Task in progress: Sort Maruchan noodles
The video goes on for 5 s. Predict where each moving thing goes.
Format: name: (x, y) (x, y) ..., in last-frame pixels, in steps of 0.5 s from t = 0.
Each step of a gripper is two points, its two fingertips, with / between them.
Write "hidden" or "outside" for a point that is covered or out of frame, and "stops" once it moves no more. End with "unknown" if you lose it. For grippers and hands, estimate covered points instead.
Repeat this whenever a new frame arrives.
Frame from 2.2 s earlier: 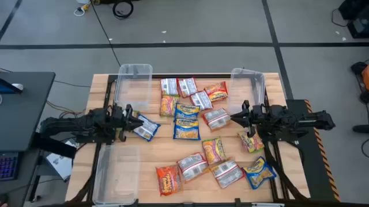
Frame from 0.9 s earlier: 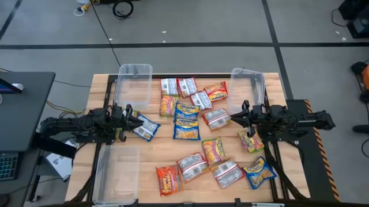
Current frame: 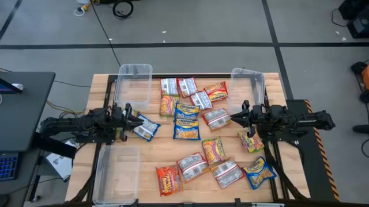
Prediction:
green and pink noodle packet: (251, 141) (251, 141) (251, 141) (251, 141) (251, 141) (252, 140) (250, 140) (248, 140) (247, 140) (221, 121) (231, 91)
robot's right gripper: (230, 118)/(230, 116) (230, 118)/(230, 116) (233, 119)/(232, 117) (233, 145)/(232, 143) (241, 152)/(237, 148) (248, 143)/(241, 141) (252, 146)/(246, 144) (249, 140)/(245, 139) (241, 142)/(241, 142) (231, 113)/(231, 112) (249, 82)/(249, 82)

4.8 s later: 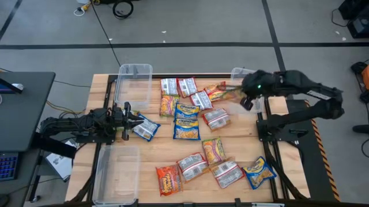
green and pink noodle packet: (227, 93) (238, 88) (243, 88) (243, 89) (243, 87) stops
blue noodle packet: (187, 113) (187, 113) (187, 113) (187, 113) (187, 113) (187, 113) (187, 113) (186, 117) (179, 130) (178, 133) (178, 133)
blue noodle packet: (187, 129) (187, 129) (187, 129) (187, 129) (187, 129) (187, 129) (187, 129) (187, 129) (182, 148) (181, 152) (181, 152)
robot's left gripper: (145, 120)/(145, 122) (145, 120)/(145, 122) (141, 114)/(141, 116) (138, 112)/(137, 115) (142, 106)/(142, 108) (138, 99)/(138, 102) (145, 95)/(146, 97) (139, 98)/(139, 100) (139, 97)/(139, 99) (137, 89)/(138, 91) (139, 92)/(140, 94)
robot's right gripper: (242, 90)/(242, 90) (253, 78)/(253, 78) (247, 81)/(247, 81) (246, 80)/(246, 79) (246, 79)/(246, 78) (246, 77)/(248, 72) (206, 83)/(208, 80) (190, 110)/(191, 108) (175, 122)/(176, 119) (173, 106)/(180, 104) (172, 109)/(177, 108)

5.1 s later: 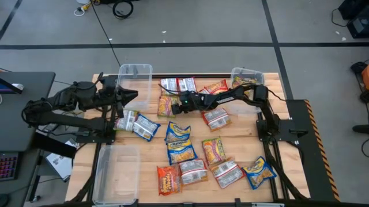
green and pink noodle packet: (167, 106) (167, 106) (167, 106) (166, 106) (164, 106) (181, 90) (226, 79) (239, 86) (242, 87) stops
robot's left gripper: (138, 92)/(139, 94) (138, 90)/(138, 92) (137, 85)/(137, 87) (135, 81)/(135, 83) (127, 72)/(127, 75) (130, 82)/(129, 85) (135, 73)/(135, 75) (139, 66)/(139, 68) (138, 65)/(138, 70) (157, 100)/(158, 104) (158, 98)/(159, 101)
robot's right gripper: (172, 109)/(177, 108) (171, 106)/(176, 104) (172, 106)/(177, 104) (170, 107)/(174, 107) (170, 104)/(170, 104) (182, 87)/(182, 87) (240, 77)/(240, 77) (251, 87)/(251, 87) (249, 87)/(249, 87) (245, 95)/(245, 95) (247, 88)/(247, 88)

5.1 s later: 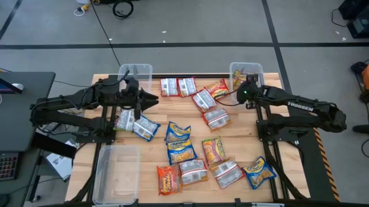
robot's left gripper: (159, 99)/(159, 102) (159, 100)/(160, 104) (159, 92)/(160, 96) (159, 93)/(160, 97) (160, 98)/(160, 102) (160, 100)/(160, 105) (160, 99)/(160, 104) (159, 109)/(158, 115) (160, 104)/(159, 109) (160, 99)/(160, 104) (160, 100)/(160, 105)
robot's right gripper: (247, 87)/(247, 87) (246, 89)/(246, 89) (245, 87)/(245, 87) (246, 77)/(246, 76) (243, 82)/(243, 81) (244, 95)/(244, 95) (244, 82)/(246, 78) (238, 90)/(241, 85) (241, 93)/(246, 89) (240, 92)/(243, 87) (240, 89)/(240, 88)

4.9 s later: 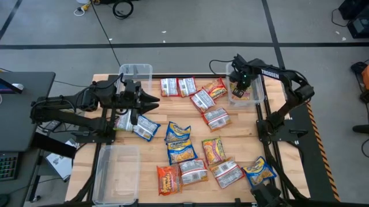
robot's left gripper: (160, 100)/(160, 105) (160, 100)/(160, 105) (160, 102)/(159, 107) (160, 101)/(160, 106) (160, 103)/(159, 108) (159, 102)/(157, 108) (158, 104)/(157, 109) (159, 108)/(157, 114) (159, 108)/(157, 113) (165, 109)/(164, 114) (166, 107)/(165, 112)
robot's right gripper: (240, 90)/(241, 89) (242, 75)/(242, 75) (242, 80)/(242, 80) (240, 84)/(240, 83) (240, 79)/(243, 76) (220, 102)/(221, 98) (222, 143)/(224, 140) (223, 154)/(228, 148) (223, 156)/(229, 152) (220, 153)/(225, 148) (215, 150)/(216, 149)

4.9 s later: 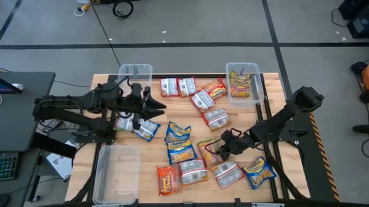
green and pink noodle packet: (210, 152) (212, 131) (234, 97) (244, 84) (242, 86) (240, 88) stops
robot's left gripper: (166, 107)/(165, 112) (167, 103)/(166, 108) (168, 101)/(168, 106) (173, 94)/(173, 101) (172, 96)/(172, 103) (165, 90)/(164, 97) (156, 112)/(158, 117) (133, 120)/(137, 124) (122, 128)/(128, 132) (120, 123)/(127, 125) (124, 120)/(131, 120)
robot's right gripper: (215, 152)/(218, 149) (217, 135)/(217, 135) (247, 89)/(247, 89) (252, 80)/(252, 80) (245, 83)/(245, 83) (238, 87)/(238, 86) (238, 86)/(238, 85) (239, 86)/(239, 82) (237, 80)/(238, 74) (237, 92)/(238, 87) (235, 95)/(237, 89)

